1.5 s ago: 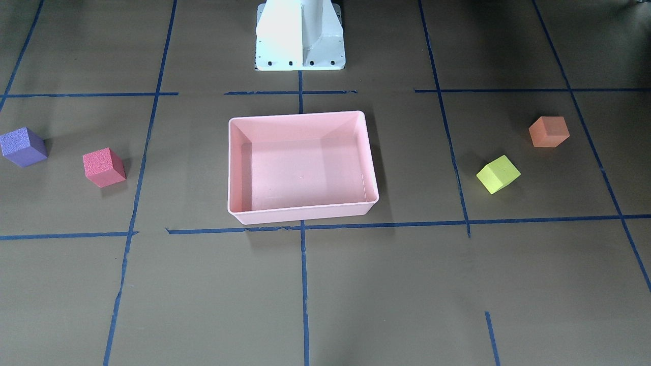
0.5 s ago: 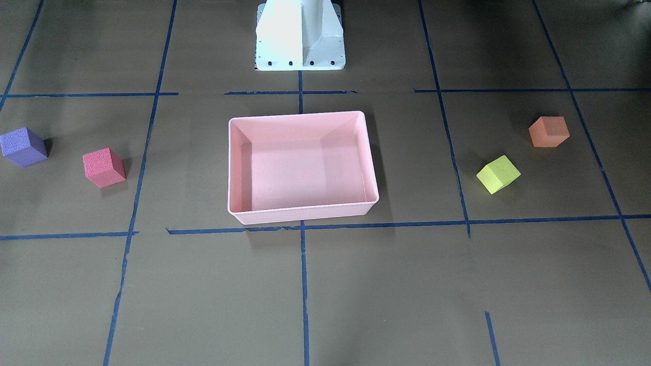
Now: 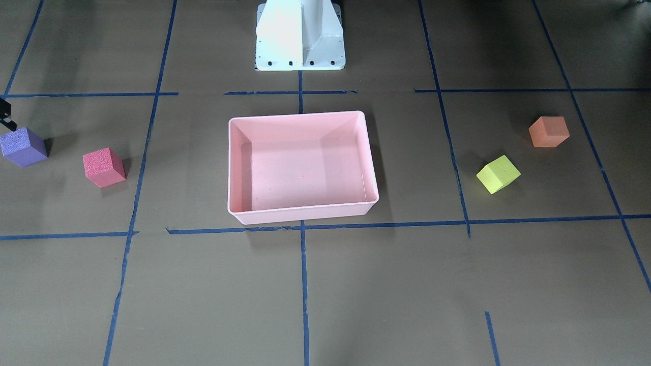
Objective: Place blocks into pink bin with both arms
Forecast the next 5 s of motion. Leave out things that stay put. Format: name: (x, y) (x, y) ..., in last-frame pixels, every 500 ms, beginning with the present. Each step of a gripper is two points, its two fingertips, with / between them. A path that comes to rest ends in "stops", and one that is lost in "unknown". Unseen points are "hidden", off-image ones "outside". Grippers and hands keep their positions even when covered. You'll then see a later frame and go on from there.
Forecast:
purple block: (23, 146) (22, 149) (21, 151) (27, 153) (106, 144) (172, 143) (217, 157) (261, 171) (276, 176) stops
robot's left gripper: outside outside outside outside outside outside outside outside (609, 148)/(572, 143) (538, 152)/(509, 160) (512, 156)/(486, 166)
robot's right gripper: (13, 130)/outside (28, 137)/outside (38, 144)/(2, 155) (45, 149)/(21, 157) (94, 141)/(68, 147) (214, 139)/(188, 141) (296, 149)/(261, 148) (296, 153)/(256, 152) (235, 165)/(192, 168) (155, 183)/(108, 193) (102, 188)/(53, 202)

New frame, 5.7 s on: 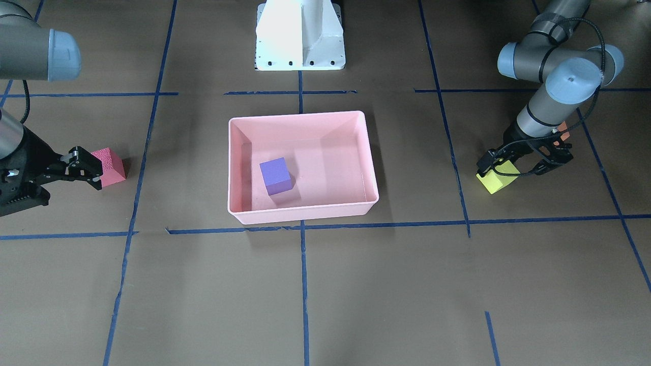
yellow block: (497, 175) (496, 175) (476, 171) (419, 157) (345, 161) (318, 164) (315, 167) (311, 170) stops
pinkish-red block: (104, 167) (104, 167) (104, 167) (104, 167) (104, 167) (104, 167) (104, 168) (105, 169) (122, 168) (148, 167) (174, 165)
robot's left gripper: (509, 165)/(483, 177) (504, 168)/(483, 177) (482, 171)/(465, 177) (420, 153)/(398, 158) (370, 130)/(338, 134) (368, 126)/(330, 129) (370, 126)/(331, 130) (371, 126)/(332, 130) (372, 126)/(333, 130) (390, 123)/(351, 124) (469, 134)/(427, 127)
robot's right gripper: (98, 187)/(49, 202) (96, 186)/(47, 200) (86, 173)/(38, 187) (67, 149)/(19, 163) (73, 144)/(26, 157) (107, 148)/(64, 161) (121, 155)/(82, 168) (122, 161)/(84, 172) (124, 165)/(94, 174) (138, 163)/(113, 171) (181, 164)/(155, 170)

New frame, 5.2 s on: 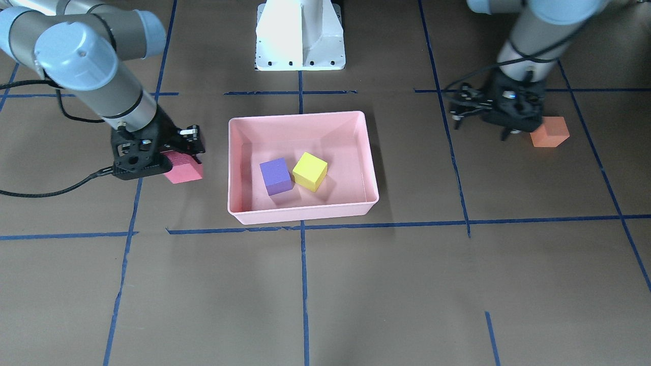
pinkish-red block: (182, 165) (238, 152) (271, 147) (263, 154) (257, 155) stops
orange block: (548, 131) (548, 131) (548, 131) (548, 131) (548, 131) (548, 131) (548, 131) (547, 132) (544, 133) (540, 135) (477, 130)
robot's left gripper: (505, 138)/(461, 128) (586, 133)/(541, 120) (607, 120)/(565, 109) (611, 116)/(572, 112) (601, 123)/(568, 121) (579, 124)/(547, 123) (570, 125)/(539, 123) (565, 128)/(535, 127) (556, 134)/(535, 133) (540, 139)/(517, 137) (495, 145)/(469, 142)
robot's right gripper: (199, 161)/(172, 166) (264, 140)/(238, 141) (285, 127)/(250, 126) (268, 110)/(230, 110) (261, 110)/(223, 109) (258, 111)/(220, 110) (257, 111)/(218, 111) (256, 112)/(218, 111) (256, 108)/(218, 109) (253, 106)/(213, 107) (221, 115)/(179, 120)

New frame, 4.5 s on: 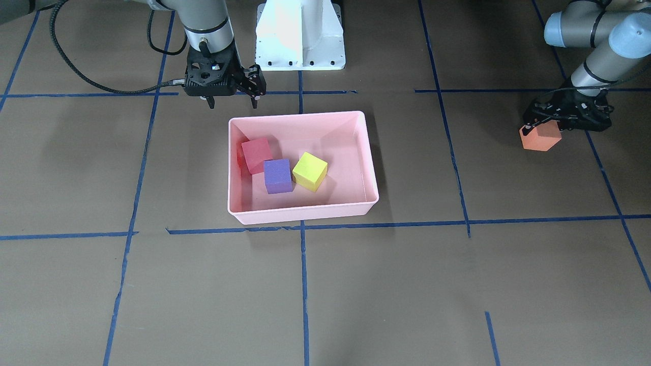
orange block: (540, 135) (477, 130) (413, 126) (369, 130) (334, 139) (311, 144) stops
robot's left gripper: (540, 139)/(517, 137) (495, 145)/(469, 142) (407, 126)/(380, 125) (370, 122)/(335, 122) (434, 133)/(393, 129) (550, 148)/(505, 139) outside/(639, 130) outside outside outside outside
robot's right gripper: (253, 106)/(213, 107) (221, 115)/(179, 120) (149, 130)/(103, 140) (99, 132)/(51, 144) (36, 124)/outside outside outside stops

